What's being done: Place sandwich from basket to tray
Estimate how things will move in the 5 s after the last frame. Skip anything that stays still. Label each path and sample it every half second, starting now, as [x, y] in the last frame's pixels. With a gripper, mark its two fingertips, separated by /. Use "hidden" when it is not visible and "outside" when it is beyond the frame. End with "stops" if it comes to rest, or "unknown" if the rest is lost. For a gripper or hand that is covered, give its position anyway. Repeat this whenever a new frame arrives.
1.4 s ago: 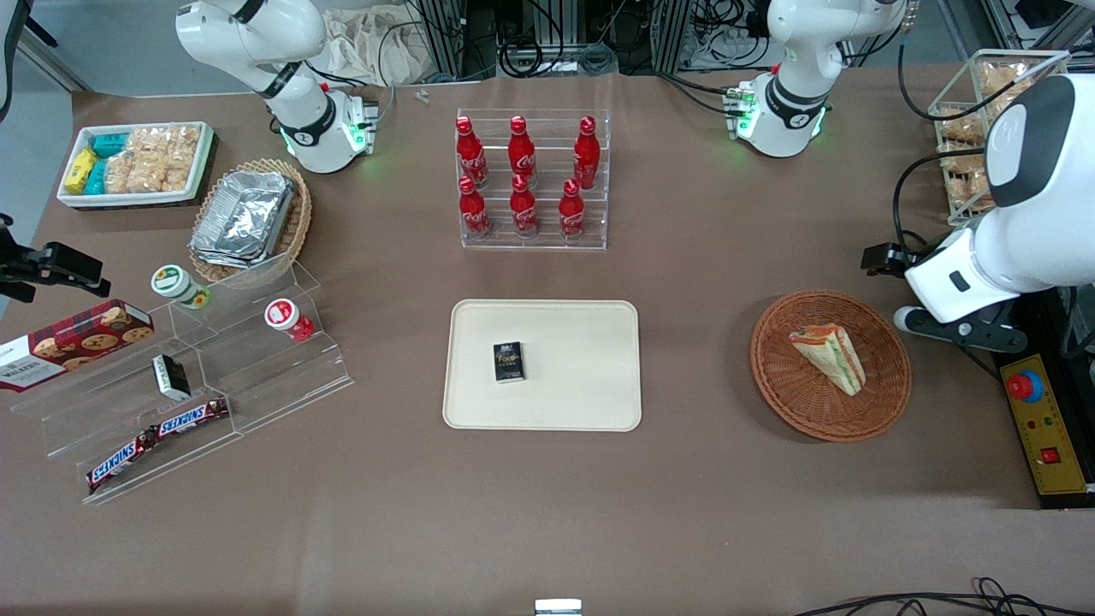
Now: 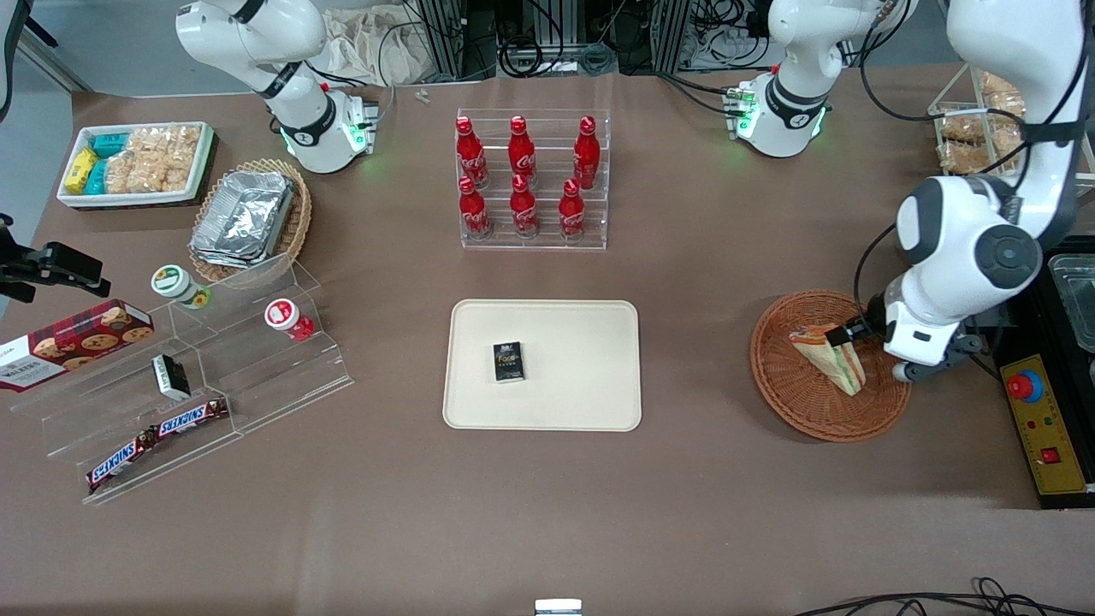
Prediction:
wrapped triangular sandwich: [832, 356] [832, 356] [832, 358] [833, 359] [833, 359] [832, 359] [830, 359] [829, 359] [828, 359] [755, 358] [682, 356]
gripper: [836, 346]/[878, 325] [825, 342]/[864, 320] [823, 353]/[858, 326] [830, 360]/[863, 329] [838, 368]/[865, 331] [835, 374]/[859, 336] [849, 376]/[875, 334] [830, 386]/[850, 345] [829, 382]/[840, 354] [824, 374]/[830, 364] [686, 338]/[696, 334]

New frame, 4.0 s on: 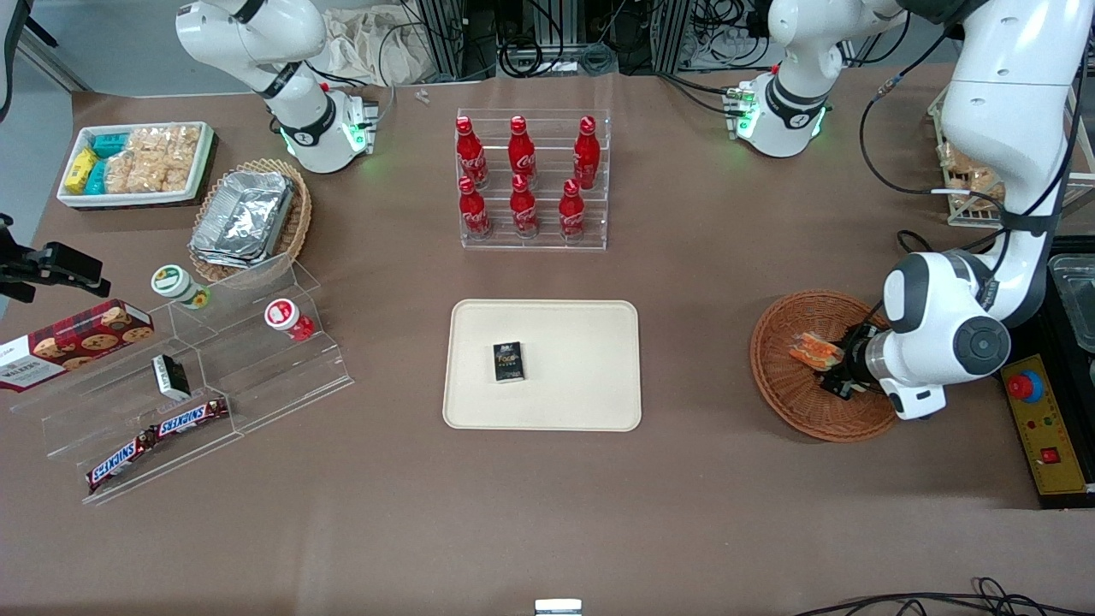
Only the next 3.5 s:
wrapped triangular sandwich: [828, 359] [755, 358] [682, 356] [619, 355] [618, 362] stops
gripper: [829, 382]/[840, 354] [824, 374]/[830, 364] [686, 338]/[696, 334] [605, 351]/[614, 349] [609, 358]/[620, 356] [623, 356]/[666, 345] [712, 334]/[767, 324] [837, 274]/[897, 283]

